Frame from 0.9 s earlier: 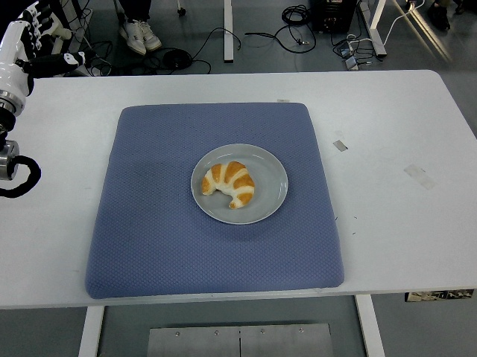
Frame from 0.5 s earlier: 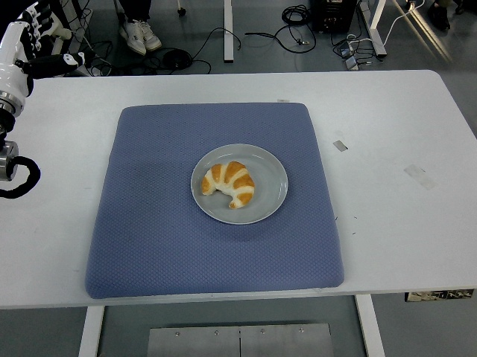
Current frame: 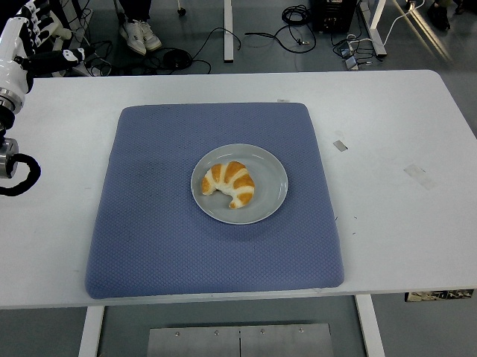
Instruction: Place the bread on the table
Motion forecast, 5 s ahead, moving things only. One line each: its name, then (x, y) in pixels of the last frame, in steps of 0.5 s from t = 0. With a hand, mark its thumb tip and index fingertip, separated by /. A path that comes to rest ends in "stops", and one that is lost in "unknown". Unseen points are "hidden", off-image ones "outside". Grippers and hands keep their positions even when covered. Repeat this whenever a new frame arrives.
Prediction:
white and black robot hand: (94, 50)/(49, 4) (94, 50)/(48, 4) (95, 48)/(49, 3) (96, 48)/(51, 3) (127, 56)/(86, 1) (169, 86)/(147, 19) (203, 120)/(202, 47) (214, 152)/(226, 84) (212, 172)/(233, 107) (212, 186)/(238, 125) (221, 193)/(247, 138)

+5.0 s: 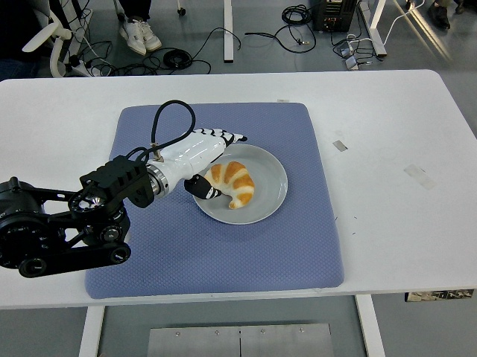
striped croissant: (230, 183) (230, 183) (230, 183) (225, 191) (218, 175) (184, 144) (147, 131) (130, 137) (130, 140) (139, 144) (141, 149)
white and black robot hand: (221, 193)/(247, 138) (216, 199)/(243, 148) (215, 201)/(240, 159) (217, 203)/(239, 172) (213, 186)/(233, 158) (179, 156)/(196, 126) (143, 143)/(157, 112) (128, 149)/(140, 118) (128, 152)/(140, 122) (133, 157)/(146, 118) (143, 116)/(141, 72)

